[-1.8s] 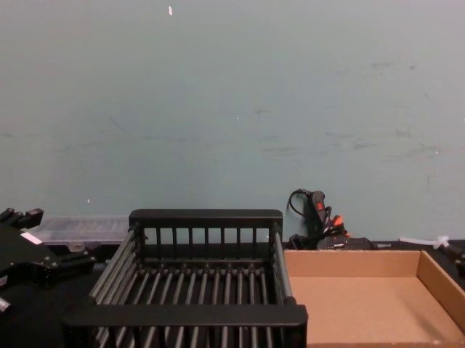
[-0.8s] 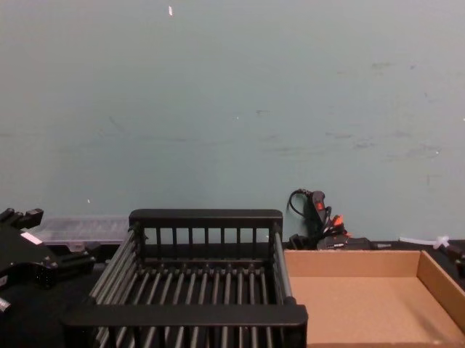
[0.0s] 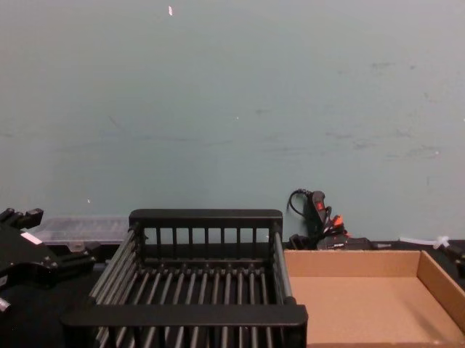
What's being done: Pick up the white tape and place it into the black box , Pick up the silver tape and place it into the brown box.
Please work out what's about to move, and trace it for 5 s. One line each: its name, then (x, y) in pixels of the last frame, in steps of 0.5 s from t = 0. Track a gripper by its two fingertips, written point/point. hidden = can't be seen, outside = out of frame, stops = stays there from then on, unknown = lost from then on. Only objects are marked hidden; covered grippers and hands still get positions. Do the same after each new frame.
robot's right gripper: (450, 243)/outside (450, 243)/outside (450, 243)/outside (446, 243)/outside (444, 249)/outside (448, 271)/outside (458, 321)/outside outside outside outside outside

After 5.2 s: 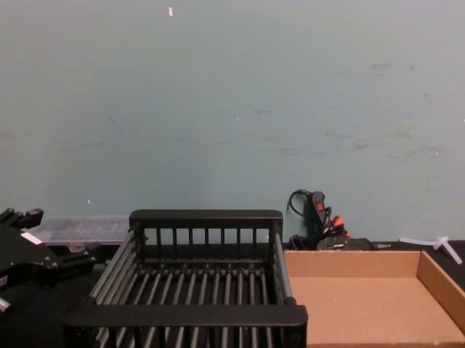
silver tape roll: hidden hidden hidden hidden hidden hidden (438, 310) (419, 267) (399, 258) (377, 270) (365, 279)
robot's right gripper: outside outside outside outside outside outside (447, 279)/(454, 275) (427, 228)/(435, 225) (401, 225)/(409, 223) (378, 242)/(386, 240) (374, 259)/(381, 257)

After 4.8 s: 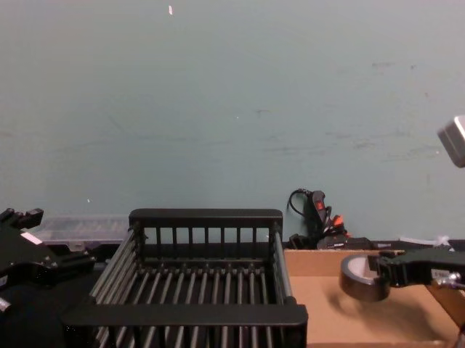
silver tape roll: (365, 278) (365, 281) (367, 302) stops
robot's right gripper: (374, 255)/(381, 253) (374, 258)/(381, 257) (363, 260)/(387, 254) (353, 262)/(397, 252) (354, 254)/(399, 243) (361, 228)/(407, 216) (369, 268)/(414, 248) outside/(406, 323) outside outside outside

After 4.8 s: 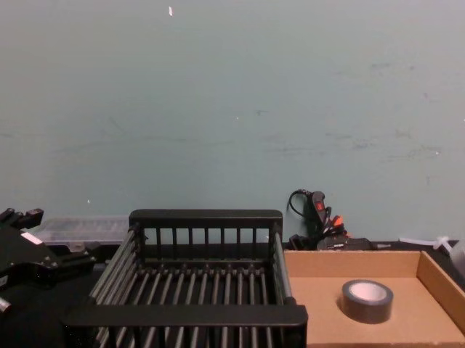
white tape roll: hidden hidden hidden hidden hidden hidden hidden hidden hidden (293, 311) (269, 252)
robot's right gripper: outside outside outside outside outside outside outside outside outside/(334, 347) (317, 263)/(322, 259) (292, 213)/(297, 211)

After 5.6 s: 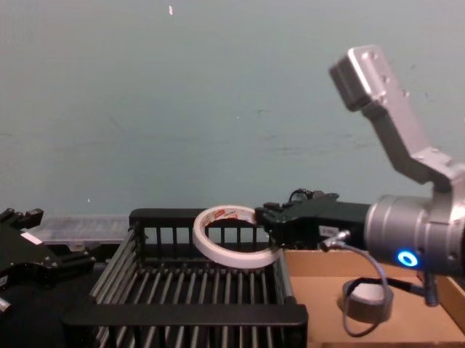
white tape roll: (237, 236) (235, 262) (232, 288) (230, 308) stops
robot's right gripper: (261, 209)/(266, 207) (245, 226)/(251, 224) (245, 229)/(250, 227) (233, 232)/(256, 222) (223, 236)/(267, 218) (241, 199)/(289, 184) (313, 171)/(364, 161) (375, 202)/(427, 192) (389, 239)/(441, 229) stops

